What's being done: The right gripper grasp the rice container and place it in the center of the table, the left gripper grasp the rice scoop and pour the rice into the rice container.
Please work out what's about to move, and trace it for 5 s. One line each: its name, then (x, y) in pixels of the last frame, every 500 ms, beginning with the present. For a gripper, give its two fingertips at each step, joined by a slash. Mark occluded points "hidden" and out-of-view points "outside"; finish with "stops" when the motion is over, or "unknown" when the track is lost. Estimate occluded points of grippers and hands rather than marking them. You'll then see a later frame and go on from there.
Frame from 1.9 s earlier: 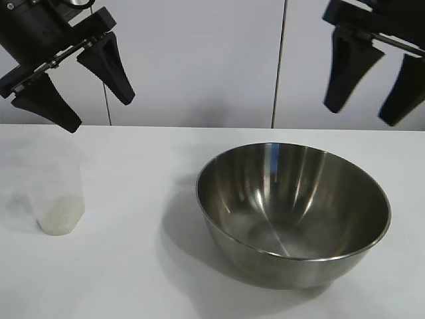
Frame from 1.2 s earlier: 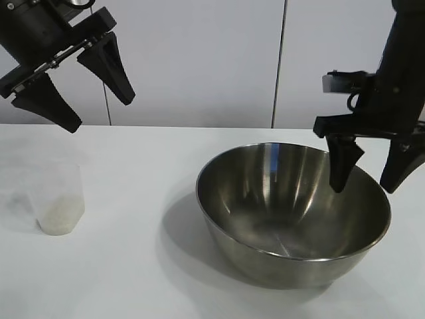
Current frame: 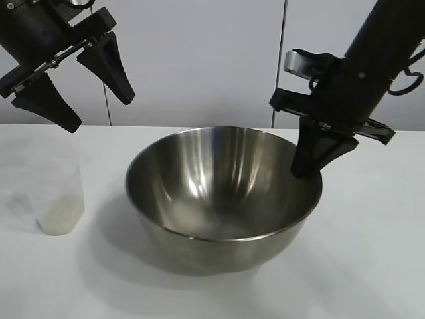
stainless steel bowl: (224, 199) (187, 209) (177, 212) stops
robot's left gripper: (93, 124)/(128, 105) (93, 124)/(128, 105) (93, 124)/(128, 105) (93, 124)/(128, 105) (93, 124)/(128, 105) (93, 124)/(128, 105) (93, 124)/(128, 105) (93, 124)/(128, 105) (93, 124)/(128, 105) (100, 104)/(132, 86) outside
robot's right gripper: (299, 177)/(300, 177) (255, 191)/(256, 191) (268, 136)/(295, 136) outside outside stops

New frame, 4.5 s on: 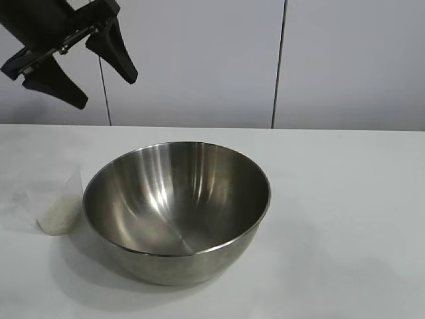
clear plastic rice scoop: (54, 197) (54, 197) (54, 197) (54, 197) (54, 197) (54, 197) (54, 197) (55, 197) (56, 196) (53, 197) (43, 200)
robot's left gripper: (100, 100)/(132, 83) outside outside outside/(3, 126) outside outside outside outside/(9, 201) outside/(22, 211) (3, 189)/(23, 196) (18, 194)/(18, 194)

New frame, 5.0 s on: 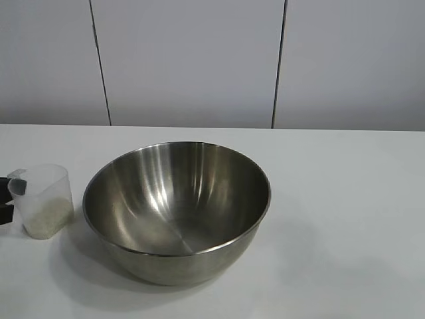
clear plastic rice scoop: (42, 200) (50, 128) (96, 139) (109, 123) (133, 124) (135, 122) (131, 83) (113, 66) (73, 18) (40, 59) (8, 106)
robot's left gripper: (17, 193)/(18, 193) (28, 94)/(28, 94) (85, 116)/(85, 116) (111, 76)/(111, 76) (146, 89)/(146, 90) (147, 85)/(147, 85) (139, 36)/(139, 37) (137, 53)/(138, 53) (62, 12)/(63, 13) outside outside

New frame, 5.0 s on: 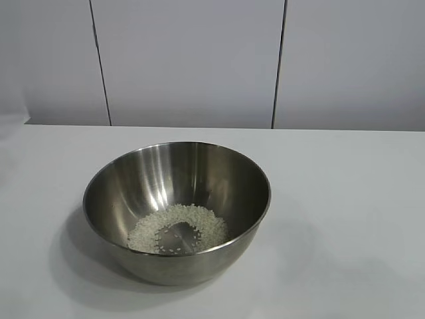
clear plastic rice scoop: (8, 106) (20, 172) (24, 199) (30, 208) stops

